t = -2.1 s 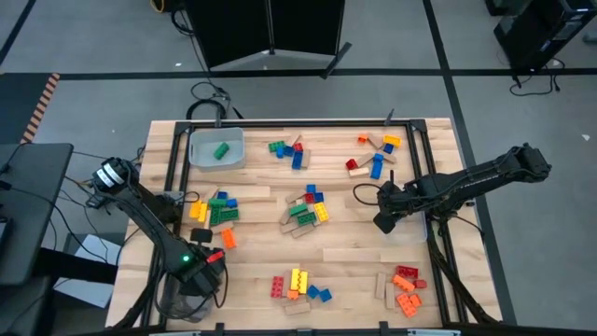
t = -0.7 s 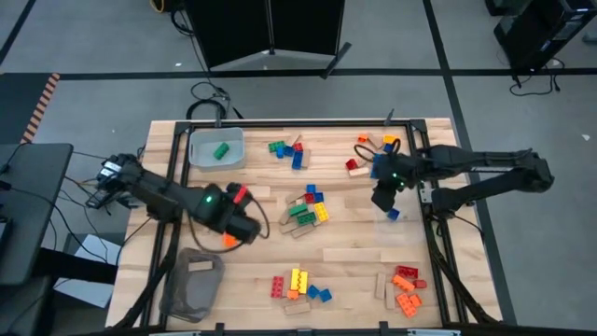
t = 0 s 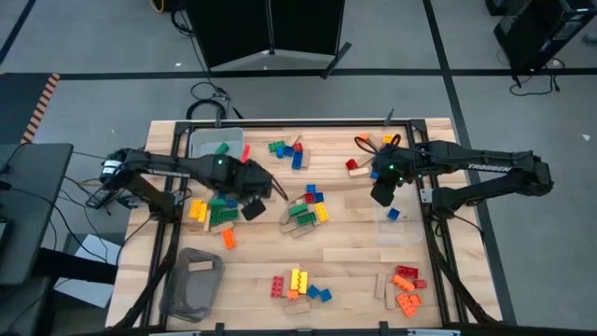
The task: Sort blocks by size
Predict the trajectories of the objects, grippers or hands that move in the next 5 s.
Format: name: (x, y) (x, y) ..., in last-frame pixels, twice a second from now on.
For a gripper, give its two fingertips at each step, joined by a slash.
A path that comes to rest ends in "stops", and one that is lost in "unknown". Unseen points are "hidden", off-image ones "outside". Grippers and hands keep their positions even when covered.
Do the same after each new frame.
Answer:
narrow green brick: (217, 203) (217, 203) hidden hidden hidden hidden hidden hidden hidden hidden (212, 144)
robot's left gripper: (247, 189)/(247, 189) (230, 187)/(230, 187) (219, 183)/(220, 185) (225, 189)/(225, 198) (224, 196)/(225, 204) (217, 200)/(219, 207) (216, 203)/(217, 209) (219, 199)/(220, 204) (228, 170)/(231, 175) (210, 137)/(215, 139) (209, 141)/(214, 143)
robot's right gripper: (373, 186)/(377, 180) (363, 177)/(368, 173) (364, 170)/(369, 167) stops

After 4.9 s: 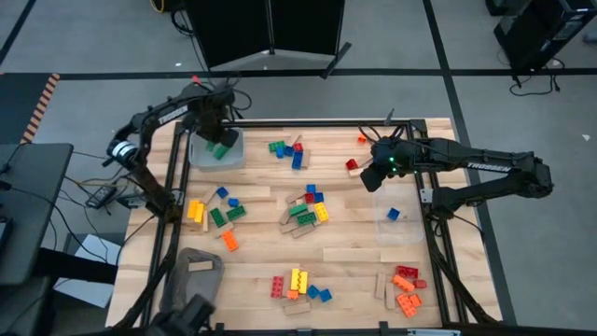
robot's left gripper: (211, 142)/(216, 144) (203, 140)/(212, 144) (206, 136)/(215, 140) (226, 129)/(234, 134) (253, 141)/(258, 149) (250, 161)/(255, 169) (251, 164)/(255, 173) (251, 165)/(255, 173) (253, 163)/(257, 172) (254, 162)/(259, 170) (256, 159)/(260, 167)
robot's right gripper: (364, 171)/(369, 167) (364, 170)/(369, 166) (364, 170)/(369, 166) (350, 156)/(355, 152) (336, 157)/(342, 150) (355, 172)/(360, 160) (359, 182)/(362, 171) (360, 183)/(361, 173) (355, 184)/(356, 175) (351, 185)/(351, 176) (347, 185)/(347, 177)

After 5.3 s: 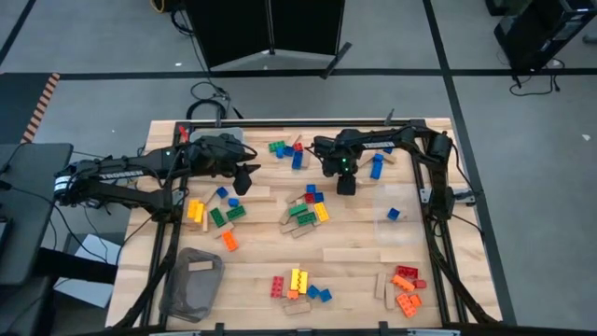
robot's left gripper: (256, 158)/(261, 166) (261, 151)/(266, 160) (266, 136)/(271, 145) (296, 145)/(299, 154) (303, 146)/(304, 155) (306, 154)/(306, 158) (293, 144)/(294, 146) (246, 157)/(248, 159) (215, 226)/(216, 229) (199, 257)/(197, 261) (192, 262)/(189, 270)
robot's right gripper: (347, 184)/(347, 178) (347, 178)/(347, 175) (321, 153)/(322, 149) (301, 148)/(302, 144) (299, 152)/(300, 148) (298, 153)/(298, 149) (304, 158)/(305, 147) (316, 155)/(318, 144) (319, 160)/(321, 149) stops

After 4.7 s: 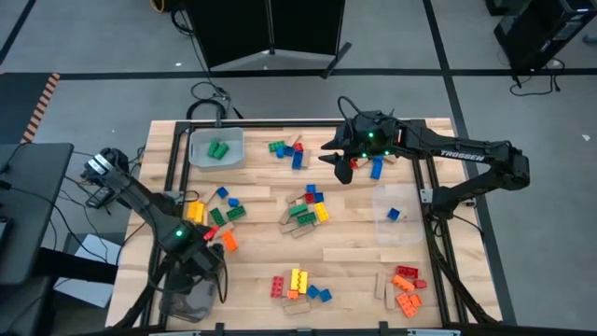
small orange brick: (293, 294) (293, 294) (293, 294) (293, 294) (293, 294) (293, 294) (293, 294) (293, 294) (288, 295) (281, 295) (275, 294)
plain wooden block: (298, 309) (298, 309) (298, 309) (298, 309) (298, 309) (298, 309) (298, 309) (298, 309) (296, 310) (293, 315) (287, 322)
robot's left gripper: (196, 266)/(195, 270) (192, 259)/(188, 271) (200, 253)/(199, 267) (233, 244)/(232, 259) (234, 238)/(233, 253) (231, 229)/(231, 243) (232, 227)/(233, 241) (232, 227)/(233, 242) (234, 229)/(234, 243) stops
robot's right gripper: (318, 159)/(321, 149) (318, 159)/(321, 149) (324, 165)/(326, 156) (323, 188)/(324, 172) (324, 220)/(327, 201) (320, 275)/(317, 255) (316, 298)/(312, 279) (316, 302)/(315, 284) stops

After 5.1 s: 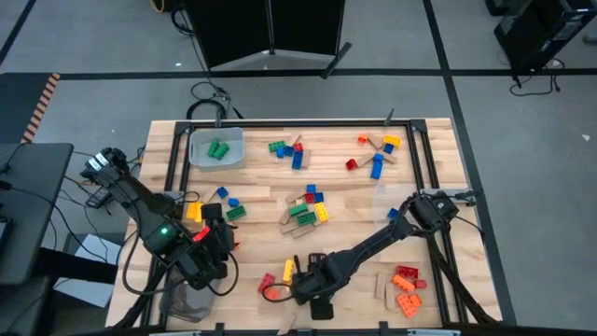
robot's left gripper: (238, 228)/(239, 243) (239, 229)/(240, 244) (239, 230)/(241, 245) (240, 230)/(241, 245) (240, 230)/(241, 244) (243, 232)/(245, 247) (248, 237)/(249, 252) (259, 224)/(264, 239) (271, 227)/(276, 241) (278, 233)/(284, 245) (285, 202)/(294, 209)
robot's right gripper: (315, 303)/(314, 283) (327, 307)/(324, 287) (333, 308)/(324, 290) (332, 305)/(322, 294) (331, 301)/(325, 293) (323, 266)/(322, 256) (348, 210)/(352, 201) (386, 203)/(394, 198) (390, 205)/(399, 198) stops

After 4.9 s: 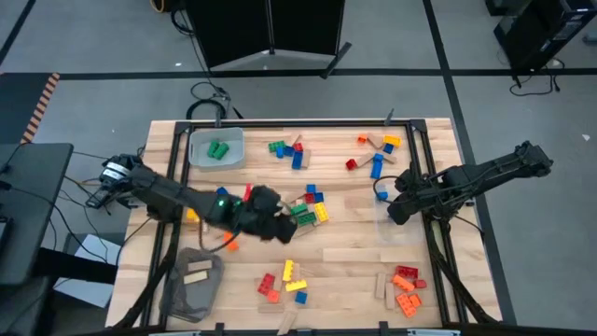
green brick: (298, 209) (298, 209) hidden hidden hidden hidden hidden hidden hidden (234, 153) hidden
robot's left gripper: (283, 207)/(293, 215) (288, 187)/(294, 198) (296, 203)/(297, 215) (294, 202)/(295, 214) (296, 205)/(297, 216) (297, 208)/(297, 213) (279, 189)/(281, 194) (229, 146)/(233, 149) (221, 137)/(228, 139) (223, 133)/(233, 137) (227, 135)/(237, 140)

